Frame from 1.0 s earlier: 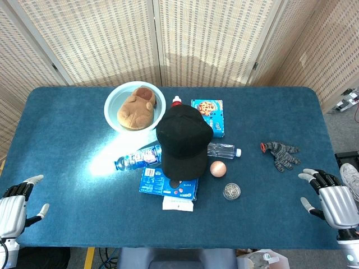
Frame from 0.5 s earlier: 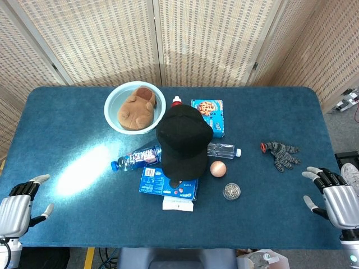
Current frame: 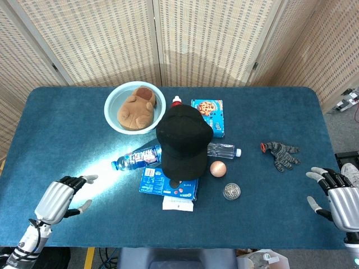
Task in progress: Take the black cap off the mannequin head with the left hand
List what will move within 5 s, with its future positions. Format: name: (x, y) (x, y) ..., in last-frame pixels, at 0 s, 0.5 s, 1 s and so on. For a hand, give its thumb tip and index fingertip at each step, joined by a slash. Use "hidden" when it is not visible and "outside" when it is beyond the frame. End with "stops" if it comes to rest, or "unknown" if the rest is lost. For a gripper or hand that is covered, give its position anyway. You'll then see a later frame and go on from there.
black cap: (184, 141) (184, 141) (184, 141) (184, 141) (184, 141) (183, 141) (181, 137) (179, 130) (176, 120) (156, 106) (116, 108)
left robot hand: (91, 201)/(98, 177) (128, 194)/(137, 176) (153, 188)/(165, 173) (173, 187)/(185, 174) (181, 181)/(192, 168) (179, 178)/(191, 166) (175, 172)/(184, 165) (171, 159)/(179, 153) (166, 141)/(174, 133) (147, 127)/(151, 119) (112, 129)/(113, 121)
right robot hand: (308, 197)/(306, 174) (311, 199)/(309, 176) (312, 200)/(310, 177) (317, 202)/(315, 179) (323, 204)/(322, 180) (325, 205)/(325, 181) (325, 205)/(325, 181) (324, 204)/(324, 181) (324, 204)/(323, 180) (323, 204)/(322, 180) (319, 203)/(318, 179)

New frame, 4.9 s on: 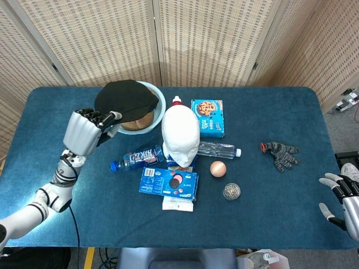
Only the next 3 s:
black cap: (124, 104) (85, 127) (76, 141) (76, 144) (79, 148) (81, 153) (80, 154)
left robot hand: (119, 126)/(120, 117) (83, 143)/(82, 137) (77, 155)/(77, 150) (78, 164)/(80, 157) (81, 173)/(87, 163) (81, 180)/(89, 163) (70, 190)/(77, 154)
right robot hand: (320, 203)/(319, 179) (315, 201)/(313, 178) stops

